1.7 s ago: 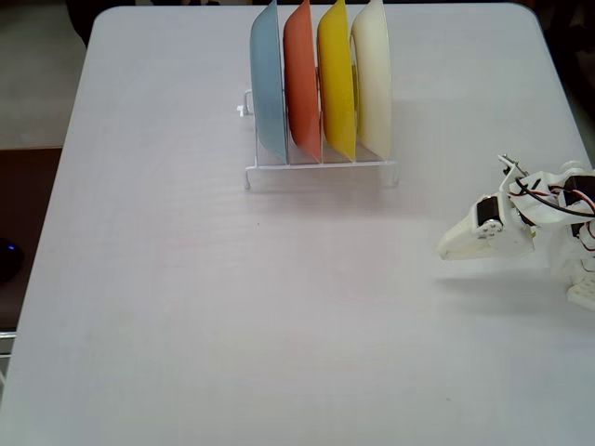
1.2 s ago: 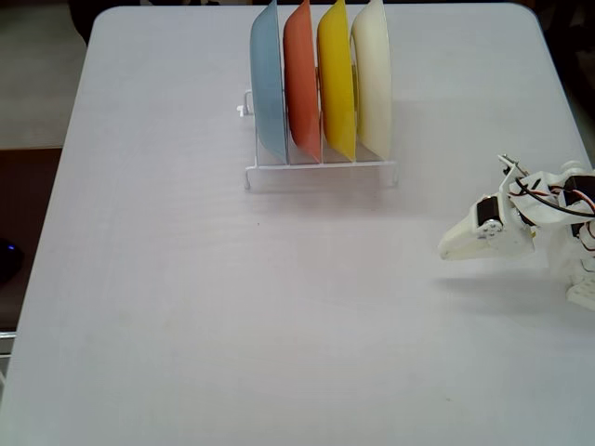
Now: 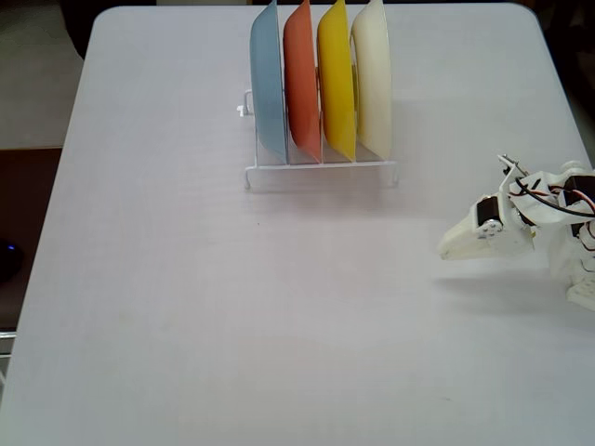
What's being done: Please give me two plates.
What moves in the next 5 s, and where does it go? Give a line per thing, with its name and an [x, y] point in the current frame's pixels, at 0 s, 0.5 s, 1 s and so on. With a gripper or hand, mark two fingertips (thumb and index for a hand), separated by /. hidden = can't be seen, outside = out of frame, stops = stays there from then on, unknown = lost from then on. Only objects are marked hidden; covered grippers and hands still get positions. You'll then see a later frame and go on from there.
cream plate: [373, 79] [373, 79] [373, 79] [373, 79] [373, 79] [373, 79] [373, 79] [380, 77] [398, 43] [408, 22] [420, 60]
gripper: [437, 245]/[437, 245] [437, 246]/[437, 245] [425, 232]/[425, 232] [439, 149]/[439, 149] [443, 74]/[437, 68] [416, 53]/[388, 39] [401, 45]/[372, 34] [393, 23]/[387, 20] outside outside outside

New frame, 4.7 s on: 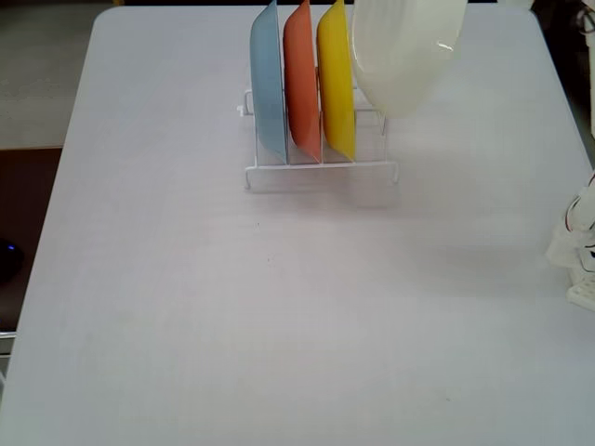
cream plate: [409, 22] [428, 86] [383, 110] [324, 124] [279, 123] [267, 117] [267, 113] [257, 120] [239, 128] [217, 171] hidden
person's hand: outside outside outside outside [128, 368]/[149, 343] [220, 282]/[233, 248] [234, 228]/[244, 239] [220, 223]/[232, 237] [202, 231]/[216, 245] [164, 197]/[142, 173] outside
gripper: outside outside outside [390, 3]/[391, 2] [346, 13]/[347, 12] [344, 3]/[345, 2] [344, 3]/[344, 2] [323, 33]/outside [344, 51]/outside [406, 53]/[408, 8] [406, 56]/[401, 43]

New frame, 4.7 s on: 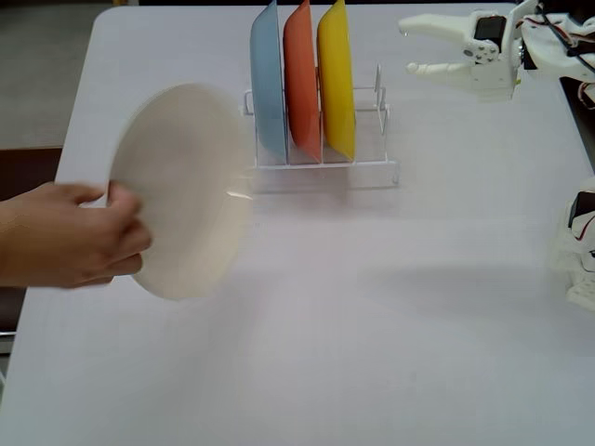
yellow plate: [337, 80] [337, 80] [337, 80] [345, 75] [356, 64] [382, 38] [403, 59] [423, 80] [334, 98] [276, 89] [277, 88]
gripper: [405, 59]/[401, 30] [396, 53]/[379, 29] [364, 42]/[340, 24] [349, 35]/[343, 30] outside outside outside outside outside outside outside

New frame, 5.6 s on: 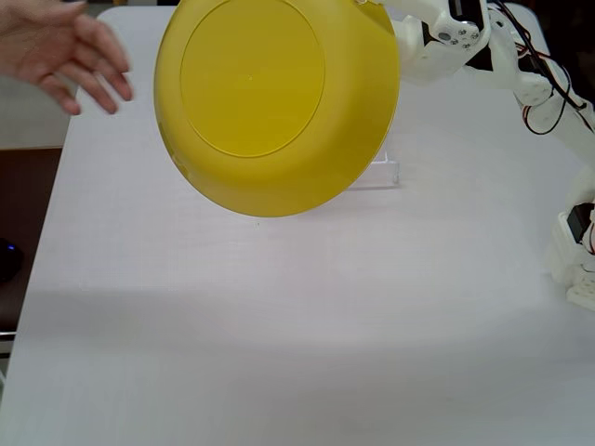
yellow plate: [277, 86] [275, 81] [275, 80] [265, 81] [185, 101] hidden hidden hidden hidden hidden hidden
person's hand: [84, 7]/[125, 67] [154, 24]/[177, 23] [166, 27]/[184, 22] [158, 26]/[176, 21] [81, 40]/[98, 32] outside outside outside outside outside outside
gripper: outside outside outside [344, 3]/outside [435, 13]/outside [436, 94]/[458, 56] [430, 158]/[439, 128] [418, 189]/[419, 167] [416, 210]/[416, 210] [425, 228]/[425, 227] [433, 237]/[432, 237]

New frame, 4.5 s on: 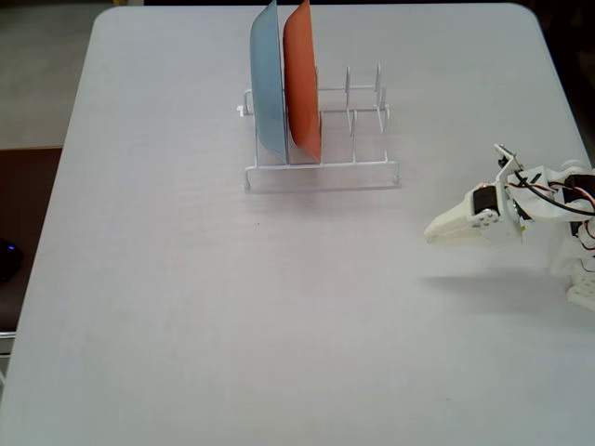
gripper: [425, 228]/[425, 227] [433, 237]/[432, 237] [435, 240]/[435, 240] stops

